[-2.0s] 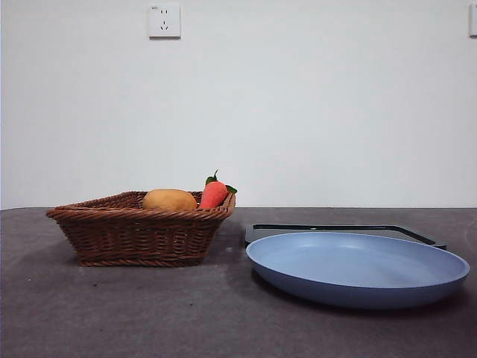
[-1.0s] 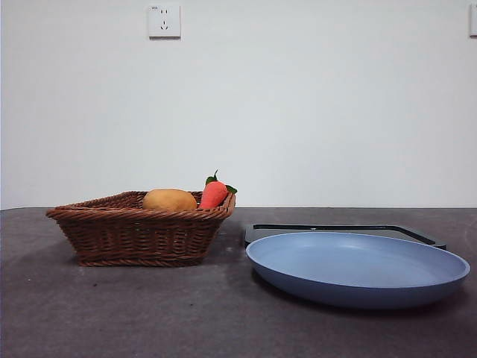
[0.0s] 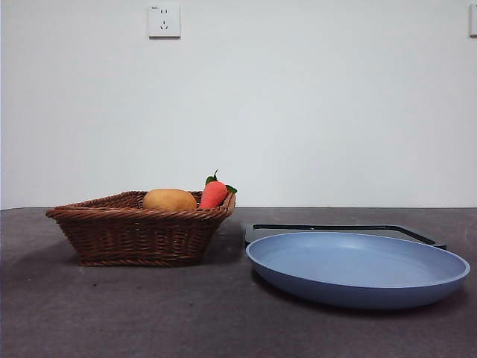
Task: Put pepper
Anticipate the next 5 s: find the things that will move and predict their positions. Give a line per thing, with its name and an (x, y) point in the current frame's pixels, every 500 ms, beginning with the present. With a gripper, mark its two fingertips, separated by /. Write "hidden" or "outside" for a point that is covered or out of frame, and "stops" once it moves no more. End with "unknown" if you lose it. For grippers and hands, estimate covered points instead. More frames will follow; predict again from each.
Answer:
blue plate: (358, 269) (358, 269) (358, 269) (351, 269) (352, 190) (365, 64) (367, 47) (367, 48) (367, 48) (367, 49) (349, 159)
green pepper: hidden hidden hidden hidden hidden hidden hidden hidden hidden (153, 192) (195, 128)
left gripper: outside outside outside outside outside (92, 113)/(130, 99) (118, 199)/(156, 195) (114, 233)/(155, 230) (122, 236)/(144, 234) (130, 197)/(154, 202) (170, 127)/(200, 132)
right gripper: outside outside (427, 206)/(468, 220) (421, 258)/(436, 262) (421, 179)/(431, 180) (441, 56)/(449, 59) (445, 39)/(452, 42) (445, 40)/(452, 42) (444, 40)/(452, 42) (444, 41)/(452, 44) (420, 151)/(428, 153)

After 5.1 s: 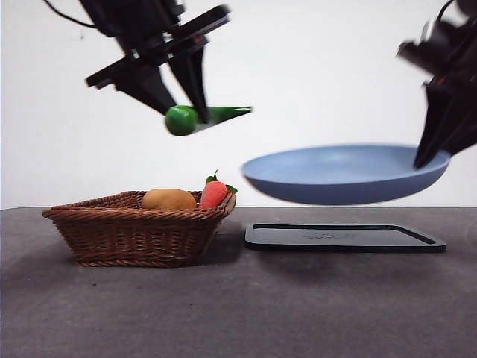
blue plate: (346, 175) (300, 187) (299, 183) (307, 179) (334, 193) (332, 224) stops
green pepper: (201, 119) (258, 162) (264, 172) (277, 168) (317, 188) (318, 218) stops
left gripper: (176, 118)/(206, 123) (232, 161)/(262, 170) (231, 167)/(268, 171) (229, 105)/(263, 91) outside outside outside outside outside outside outside
right gripper: (417, 166)/(424, 169) (374, 182)/(381, 184) (372, 178)/(380, 180) (377, 176)/(384, 179) (391, 191)/(397, 195) (386, 221)/(395, 226) (383, 220)/(405, 231) outside outside outside outside

